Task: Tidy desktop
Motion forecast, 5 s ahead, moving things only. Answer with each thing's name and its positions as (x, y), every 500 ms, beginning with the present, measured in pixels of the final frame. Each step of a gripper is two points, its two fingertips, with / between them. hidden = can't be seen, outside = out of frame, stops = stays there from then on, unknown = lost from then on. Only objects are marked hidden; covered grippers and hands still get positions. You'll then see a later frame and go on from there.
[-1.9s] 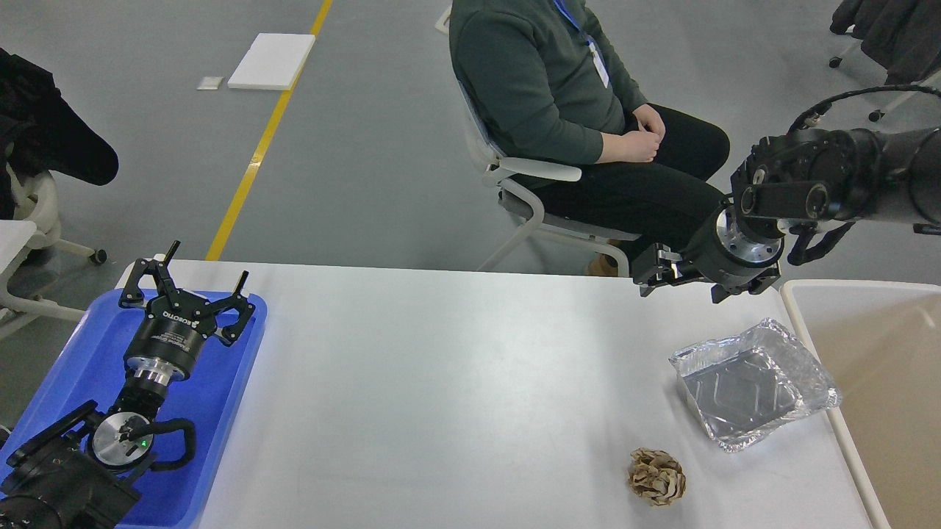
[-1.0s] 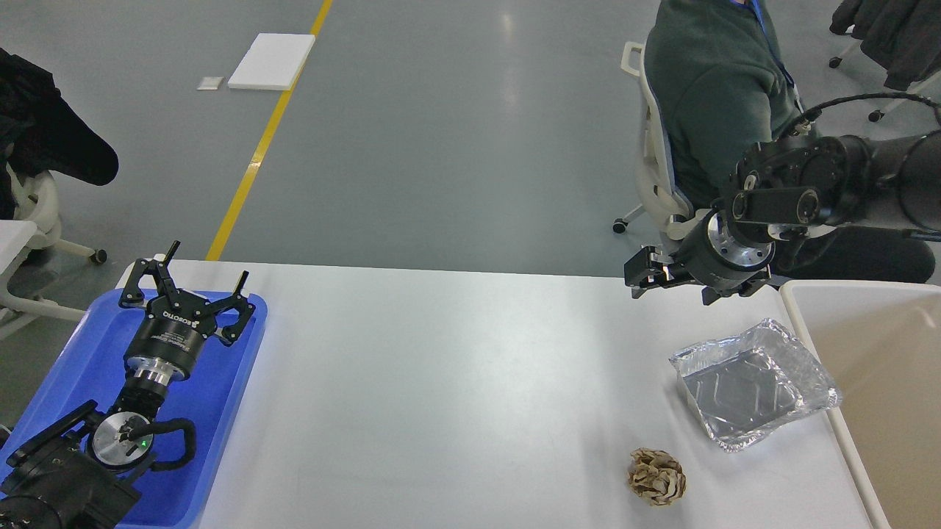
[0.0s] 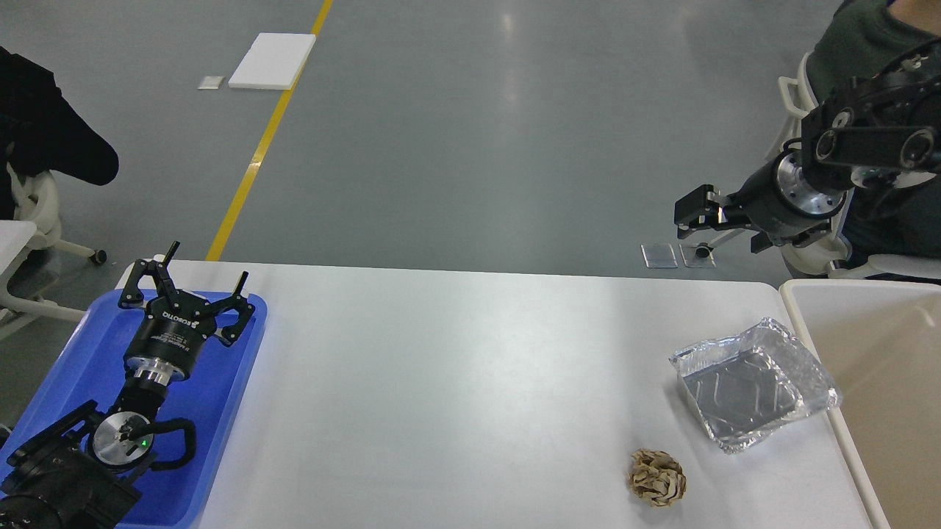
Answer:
aluminum foil tray: (753, 384) (753, 384) (753, 384) (753, 384) (753, 384) (753, 384) (752, 384) (737, 387) (738, 366) (743, 337) (765, 286)
robot's right gripper: (681, 224)/(745, 239) (770, 235)/(840, 252) (839, 323)/(915, 349) (823, 375)/(891, 410) (800, 395)/(858, 436) (762, 395)/(814, 435) (737, 401)/(772, 426) (749, 415)/(751, 417) (748, 416)/(748, 416) (758, 374)/(758, 374) (791, 315)/(791, 315)

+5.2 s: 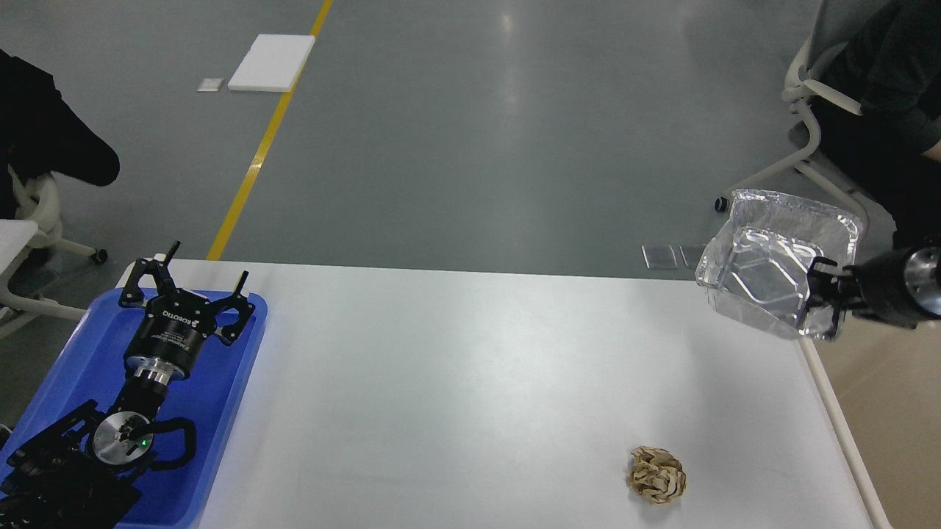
aluminum foil tray: (778, 262) (810, 213) (844, 203) (918, 273) (936, 328) (922, 376) (903, 422) hidden hidden hidden hidden
robot's right gripper: (806, 290)/(806, 290) (840, 235)/(840, 235) (865, 229)/(865, 229) outside outside outside outside outside outside (931, 97)/outside (729, 120)/(797, 137)

